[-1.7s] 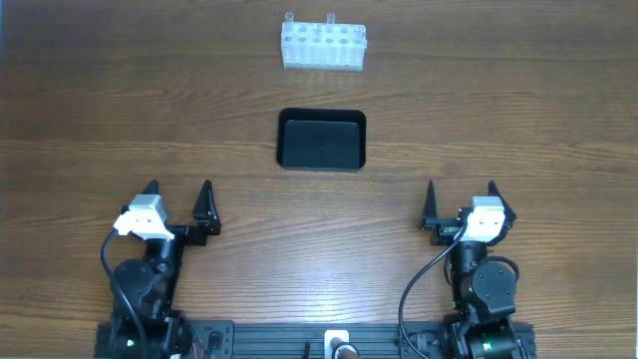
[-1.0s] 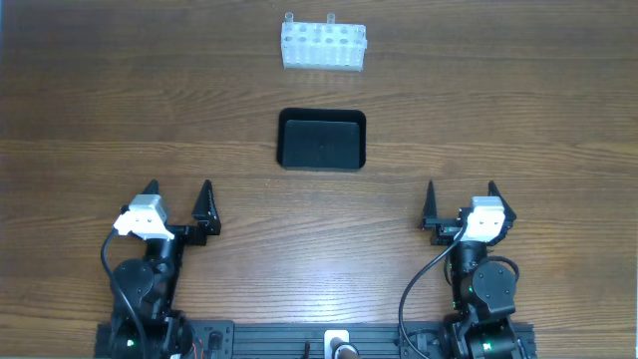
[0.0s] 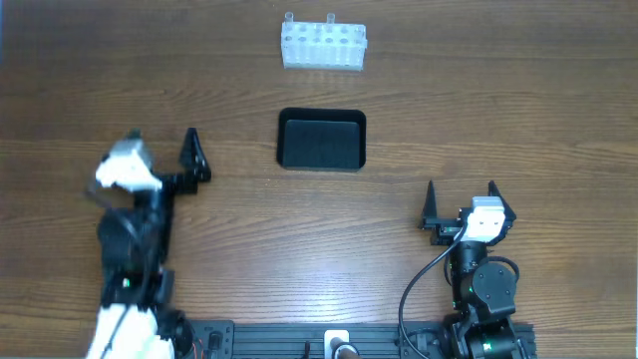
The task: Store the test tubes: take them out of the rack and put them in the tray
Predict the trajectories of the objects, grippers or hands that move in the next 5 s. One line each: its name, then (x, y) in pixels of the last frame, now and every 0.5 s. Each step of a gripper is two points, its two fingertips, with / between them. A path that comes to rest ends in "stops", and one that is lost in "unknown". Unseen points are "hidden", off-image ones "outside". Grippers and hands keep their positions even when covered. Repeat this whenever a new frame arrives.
clear test tube: (289, 33) hidden hidden hidden hidden hidden hidden hidden hidden hidden (296, 122)
robot's left gripper: (139, 133)/(191, 128) (207, 23)/(256, 19) (248, 3)/(295, 2) (263, 3)/(308, 3) (269, 6)/(303, 6) (278, 8)/(299, 8) (286, 7)/(292, 7) (287, 7)/(292, 7) outside (282, 40)/(288, 39) (293, 92)/(299, 91)

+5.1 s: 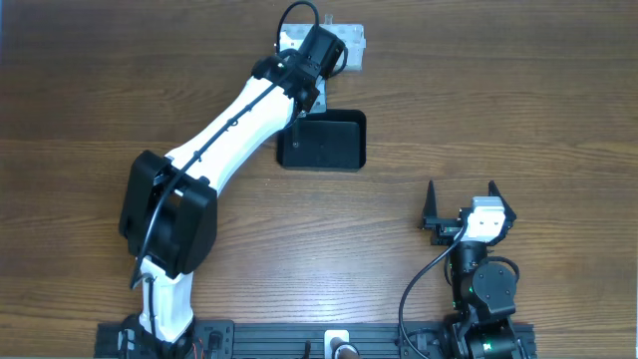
clear test tube: (296, 122) (298, 129) (299, 136) (301, 142) (306, 142) (312, 142) (315, 143) stops
robot's left gripper: (293, 94)/(299, 94) (289, 105)/(294, 105) (289, 109)/(293, 109) (287, 88)/(302, 86) (284, 12)/(314, 10) (298, 22)/(326, 24) (303, 27)/(329, 29) (309, 22)/(328, 24) (317, 23)/(323, 24) (319, 25)/(325, 25) (298, 8)/(305, 9)

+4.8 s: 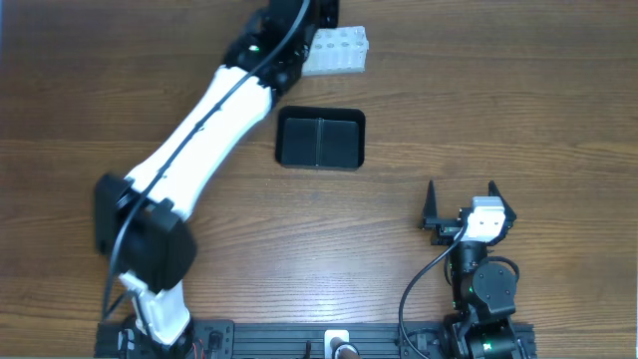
clear test tube: hidden hidden (300, 141) (294, 142) (297, 143) (305, 143) (296, 144) (286, 144) stops
robot's left gripper: outside (291, 95)/(297, 95) (297, 119)/(302, 119) (288, 119)/(293, 118) (281, 116)/(294, 114) (255, 19)/(310, 18) (102, 76)/(170, 73) (138, 161)/(196, 165) (156, 179)/(209, 183) stops

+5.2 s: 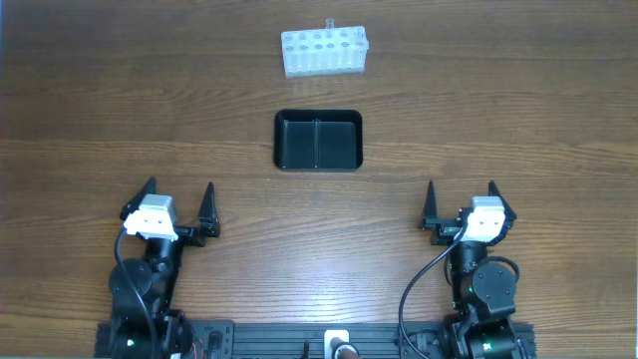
robot's right gripper: (433, 183)/(488, 182) (423, 152)/(479, 147) (327, 86)/(373, 69) (294, 44)/(339, 38) (298, 36)/(341, 32) (301, 30)/(339, 24) (309, 32)/(338, 27) (317, 29)/(334, 26) (324, 28)/(330, 27) (327, 27)/(331, 26) outside

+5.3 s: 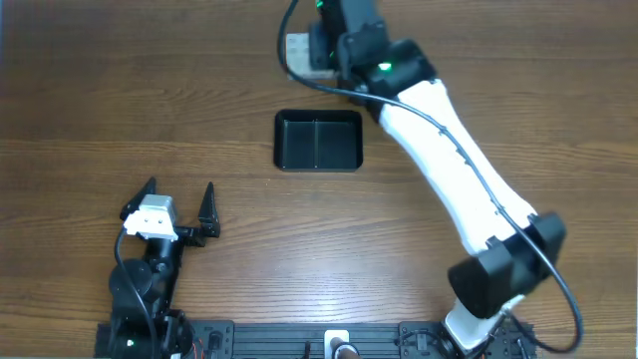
clear test tube: hidden (304, 116) (302, 133) (302, 141) stops
robot's right gripper: (329, 31)/(333, 31) (303, 109)/(306, 109) (302, 116)/(305, 116) (297, 123)/(312, 123) (295, 70)/(337, 65) (337, 33)/(381, 27) (343, 35)/(380, 31) (352, 40)/(371, 37) (355, 39)/(371, 37) (358, 39)/(371, 38) (364, 39)/(371, 38)

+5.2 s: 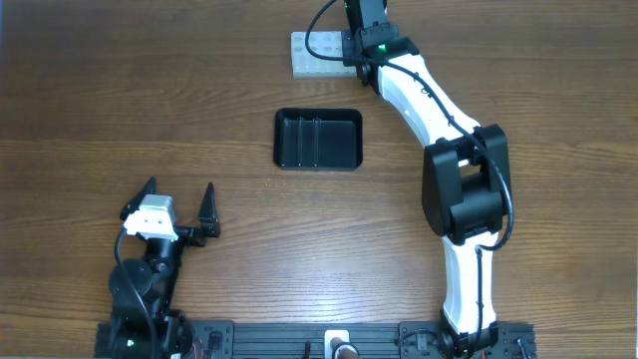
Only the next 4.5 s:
clear test tube: hidden hidden hidden (340, 123) (339, 131) (340, 139) (344, 142) stops
robot's right gripper: (366, 38)/(370, 38) (370, 22)/(373, 22) (383, 17)/(387, 17) (343, 107)/(346, 107) (340, 113)/(343, 114) (340, 118)/(344, 119) (333, 122)/(354, 124) (378, 24)/(423, 22) (455, 97)/(519, 99) (443, 172)/(497, 176)

